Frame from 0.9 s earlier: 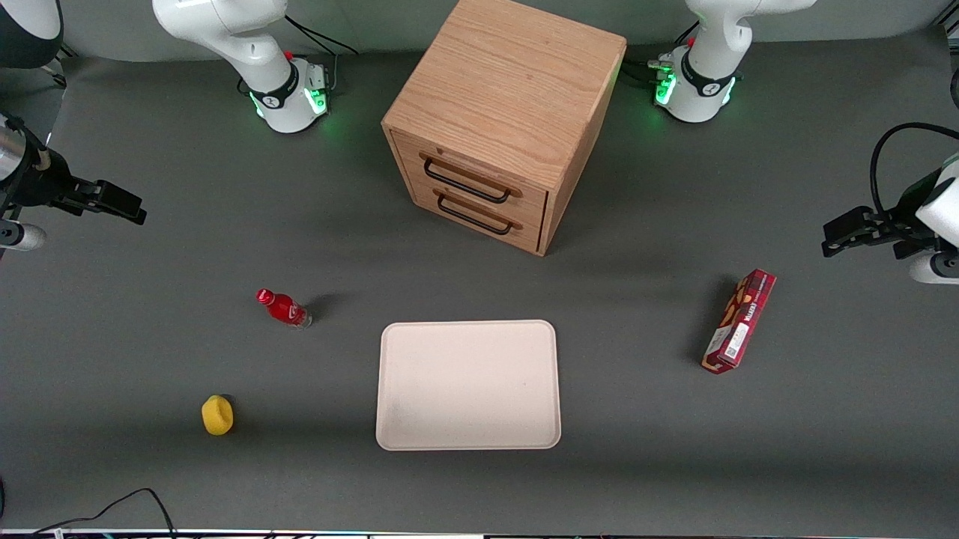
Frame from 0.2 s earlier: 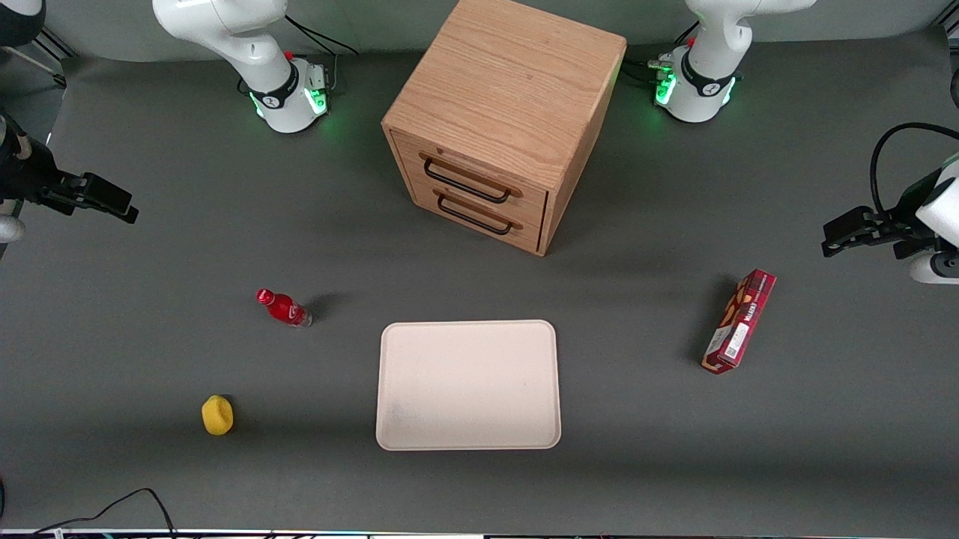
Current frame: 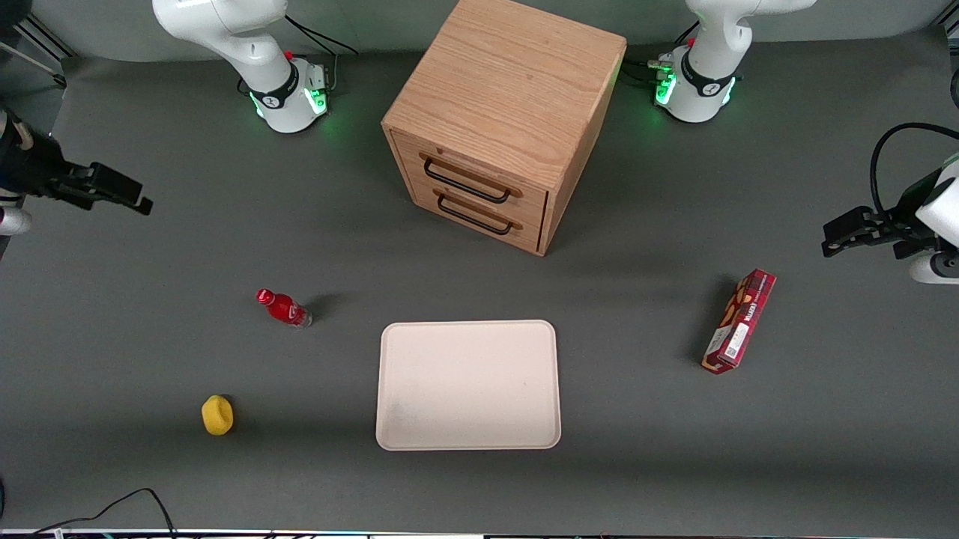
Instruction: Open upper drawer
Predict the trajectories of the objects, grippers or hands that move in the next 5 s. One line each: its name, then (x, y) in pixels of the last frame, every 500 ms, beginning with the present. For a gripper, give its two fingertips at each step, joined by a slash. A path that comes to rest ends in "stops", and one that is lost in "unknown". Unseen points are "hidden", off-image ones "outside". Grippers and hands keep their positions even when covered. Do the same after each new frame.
wooden upper drawer with black handle: (494, 127) (494, 127) (494, 127) (494, 127) (494, 127) (494, 127) (494, 127) (473, 168) (461, 192) (448, 216) (437, 237)
gripper: (94, 206)/(148, 211) (243, 175)/(291, 153) (333, 216)/(360, 167) (413, 237)/(431, 187) (449, 234)/(464, 187) (456, 231)/(473, 187) (461, 234)/(477, 191) (434, 282)/(454, 240) (413, 305)/(435, 265) (389, 335)/(410, 293) (357, 366)/(380, 321)

